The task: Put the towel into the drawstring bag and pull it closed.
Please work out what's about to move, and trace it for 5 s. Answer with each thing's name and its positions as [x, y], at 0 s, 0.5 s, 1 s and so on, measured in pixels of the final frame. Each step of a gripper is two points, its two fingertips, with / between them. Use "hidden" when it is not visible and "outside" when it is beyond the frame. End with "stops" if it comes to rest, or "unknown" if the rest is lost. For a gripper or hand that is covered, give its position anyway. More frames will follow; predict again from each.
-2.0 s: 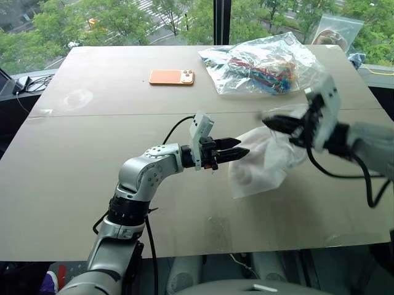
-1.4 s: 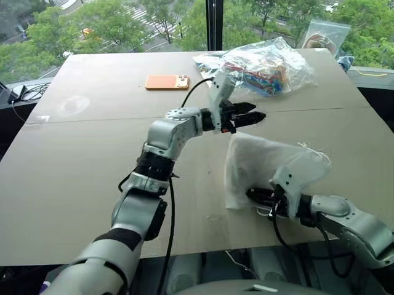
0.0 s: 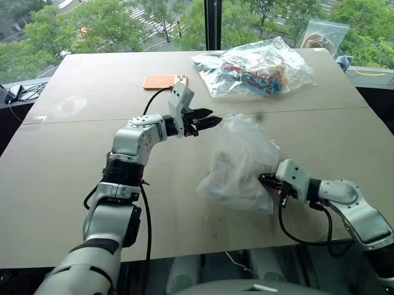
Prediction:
white drawstring bag: [241, 166] [242, 167] [243, 167] [248, 127] [231, 117] [220, 123] [209, 129] [202, 138] [194, 151] [192, 160] [192, 157]
left gripper: [222, 119]/[214, 111] [224, 128]/[219, 119] [230, 123]/[228, 120] [183, 68]/[180, 66] [147, 72]/[145, 69] [161, 108]/[158, 105] [175, 143]/[172, 141] [165, 158]/[162, 155] [156, 164]/[153, 162] [150, 167]/[147, 164] [147, 160]/[143, 158]
right gripper: [259, 178]/[260, 175] [260, 180]/[262, 177] [264, 180]/[267, 177] [364, 101]/[367, 96] outside outside [232, 124]/[236, 122] [232, 131]/[236, 129] [230, 132]/[233, 130] [235, 144]/[239, 139] [248, 155]/[252, 144]

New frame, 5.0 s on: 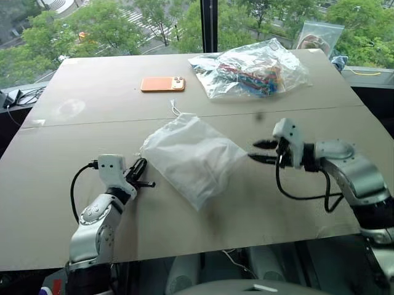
white drawstring bag: [192, 157] [196, 180] [201, 189] [210, 191] [222, 180] [237, 159] [224, 166] [222, 169] [220, 184] [227, 209] [231, 217]
left gripper: [147, 160]/[143, 158] [163, 146]/[160, 144] [175, 140]/[172, 137] [189, 138]/[187, 135] [191, 134]/[188, 131] [169, 129]/[166, 126] [154, 120]/[151, 117] [178, 144]/[174, 141] [177, 140]/[174, 137] [184, 127]/[180, 124] [203, 139]/[200, 136]
right gripper: [248, 155]/[252, 144] [226, 186]/[236, 162] [225, 170]/[232, 153] [229, 148]/[231, 146] [244, 136]/[247, 133] [276, 96]/[279, 93] [289, 111]/[294, 105] [236, 131]/[244, 117] [237, 153]/[232, 132] [257, 181]/[256, 162] [245, 163]/[255, 147]

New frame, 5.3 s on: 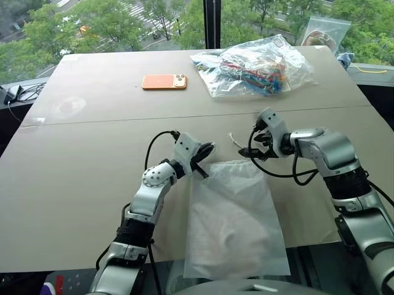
white drawstring bag: [234, 221] [231, 226] [235, 222] [236, 221] [235, 221] [233, 221] [232, 220] [226, 220] [230, 194] [237, 161] [244, 128]
left gripper: [214, 146]/[211, 143] [213, 144]/[210, 141] [205, 140]/[202, 137] [206, 137]/[203, 135] [205, 140]/[202, 138] [202, 143]/[199, 140] [201, 141]/[198, 138] [200, 143]/[197, 140] [187, 131]/[183, 129] [171, 117]/[167, 114] [155, 102]/[151, 100]
right gripper: [238, 152]/[254, 138] [249, 159]/[254, 148] [274, 131]/[278, 124] [266, 136]/[269, 132] [258, 146]/[261, 143] [249, 149]/[252, 146] [246, 150]/[249, 147] [236, 147]/[239, 145] [251, 121]/[254, 119] [272, 89]/[275, 86] [293, 57]/[297, 54]

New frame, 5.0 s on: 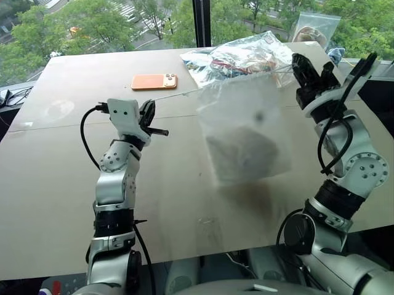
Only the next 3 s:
white drawstring bag: [244, 128] [247, 121] [249, 120] [247, 119] [241, 126] [235, 129] [232, 129]
left gripper: [155, 102]/[151, 100] [155, 98]/[151, 96] [156, 98]/[152, 96] [156, 102]/[152, 100] [153, 112]/[150, 111] [156, 129]/[152, 127] [160, 141]/[156, 139]
right gripper: [293, 57]/[297, 54] [329, 46]/[334, 43] [339, 48]/[344, 44] [339, 42]/[344, 39] [324, 66]/[328, 62] [290, 105]/[298, 103] [261, 123]/[279, 119]

